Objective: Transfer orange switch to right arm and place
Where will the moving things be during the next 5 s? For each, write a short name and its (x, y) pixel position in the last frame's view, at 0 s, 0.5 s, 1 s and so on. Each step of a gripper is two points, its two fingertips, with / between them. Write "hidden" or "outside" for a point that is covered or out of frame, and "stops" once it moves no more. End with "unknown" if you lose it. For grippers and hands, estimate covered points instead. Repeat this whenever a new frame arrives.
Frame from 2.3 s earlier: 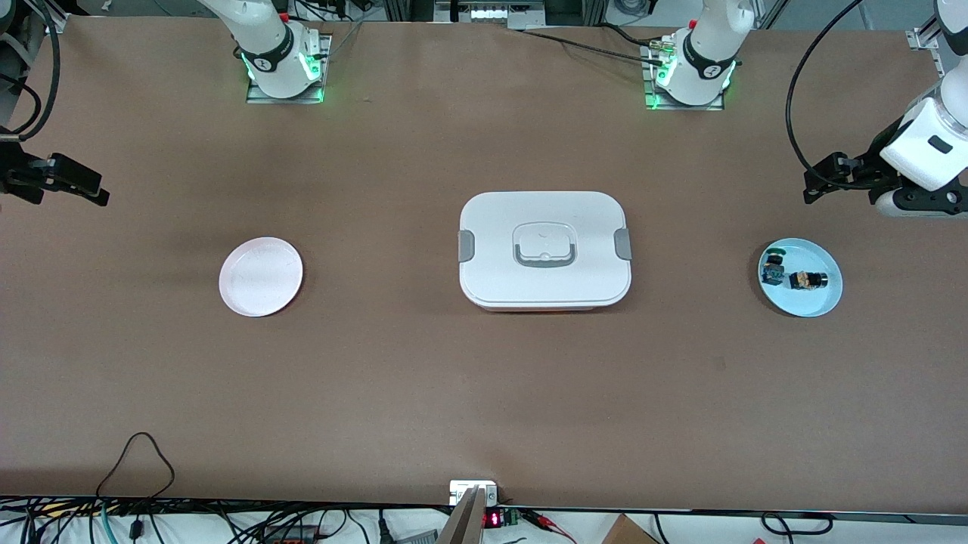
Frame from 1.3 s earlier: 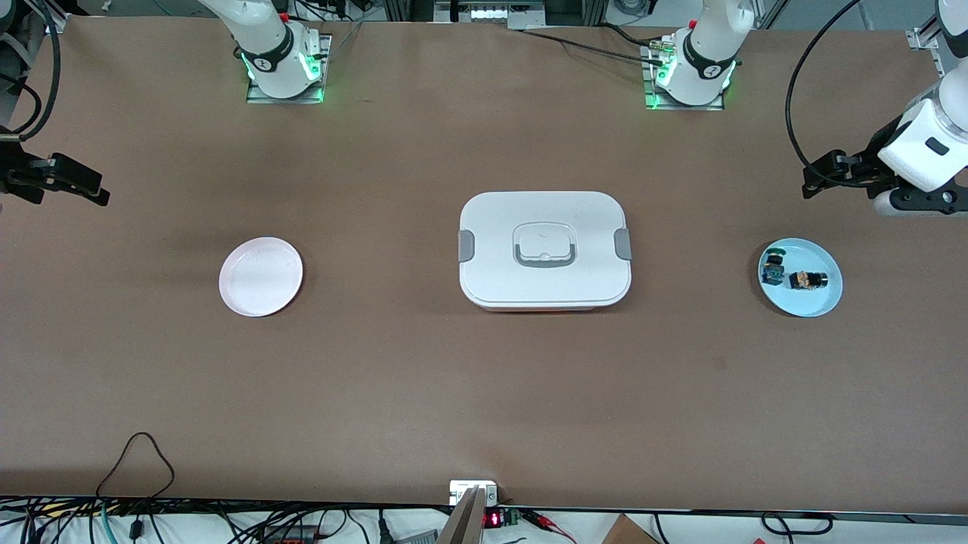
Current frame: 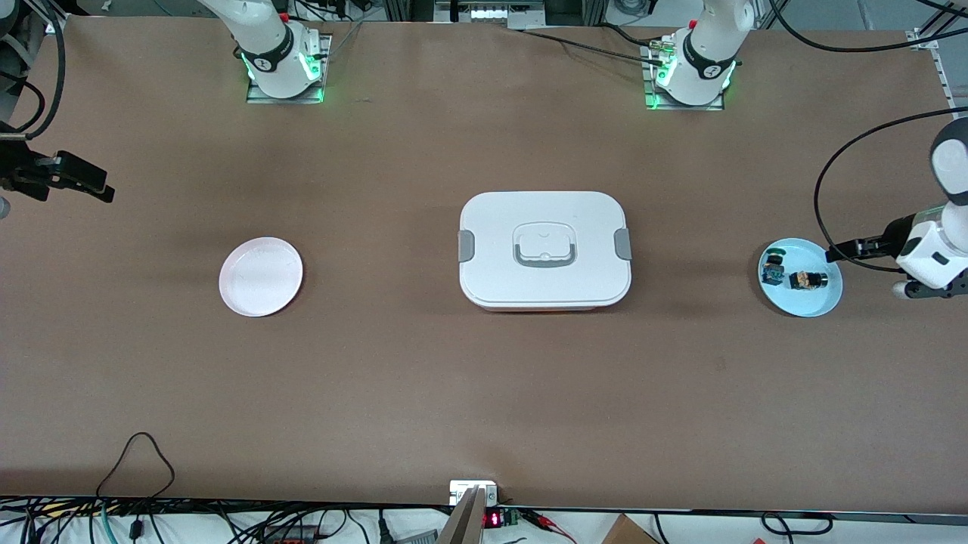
orange and black switch: (809, 280) (809, 280) (809, 280) (809, 280) (807, 280) (822, 279) (824, 280) (782, 276) (696, 260) (592, 237) (501, 221)
robot's left gripper: (828, 258)/(874, 253) (803, 273)/(845, 273) (798, 280)/(839, 281) (793, 279)/(833, 280) (788, 281)/(823, 281) (804, 289)/(834, 290) (825, 274)/(857, 280) (774, 272)/(795, 296) (692, 245)/(694, 278) (588, 215)/(581, 253) (488, 200)/(489, 242)
robot's right gripper: (49, 195)/(109, 197) (49, 195)/(109, 197) (49, 196)/(109, 197) (51, 197)/(110, 199) (54, 198)/(113, 200) (53, 197)/(112, 199) (53, 197)/(112, 199) (91, 187)/(142, 184) (186, 175)/(204, 156) (262, 183)/(256, 167) (315, 180)/(300, 168)

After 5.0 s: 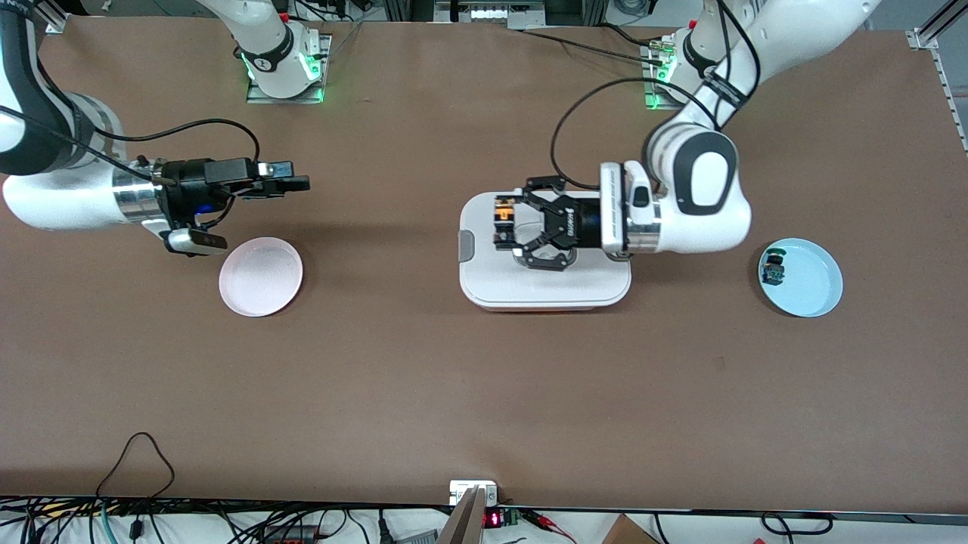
orange and black switch: (505, 222) (463, 211) (430, 195) (425, 195) (425, 195) (425, 195) (419, 200) (390, 212) (330, 228) (271, 250) (254, 268)
robot's left gripper: (495, 203)/(495, 244) (450, 194)/(455, 235) (419, 175)/(424, 216) (413, 172)/(419, 213) (413, 172)/(419, 213) (414, 172)/(420, 214) (427, 177)/(437, 232) (468, 194)/(474, 254) (478, 190)/(481, 247) (495, 202)/(503, 255) (537, 201)/(551, 247)
robot's right gripper: (310, 181)/(296, 169) (374, 181)/(364, 167) (415, 184)/(410, 163) (423, 186)/(418, 166) (429, 181)/(426, 170) (430, 181)/(427, 172) (430, 188)/(427, 179) (399, 204)/(396, 195) (330, 214)/(335, 202) (244, 253)/(253, 235) (242, 279)/(247, 262)

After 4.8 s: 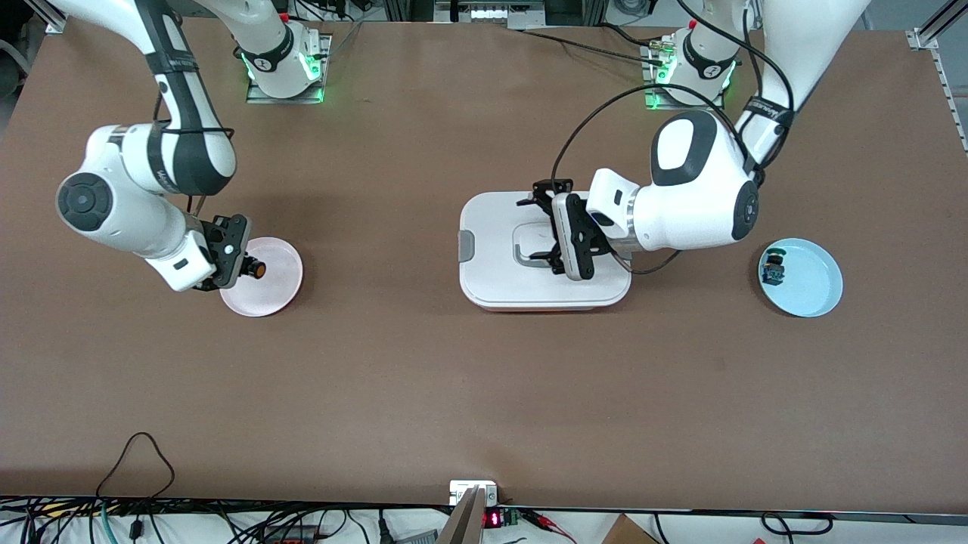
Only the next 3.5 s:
robot's left gripper: (518, 204)/(529, 253) (576, 190)/(601, 231) (655, 194)/(702, 218) (751, 221)/(811, 223) (809, 202)/(872, 200) (805, 194)/(867, 192) stops
robot's right gripper: (234, 274)/(240, 255) (253, 279)/(256, 263) (254, 282)/(257, 265) (229, 294)/(241, 256) (180, 277)/(213, 238) (179, 237)/(228, 226) (94, 213)/(149, 214) (43, 185)/(105, 189)

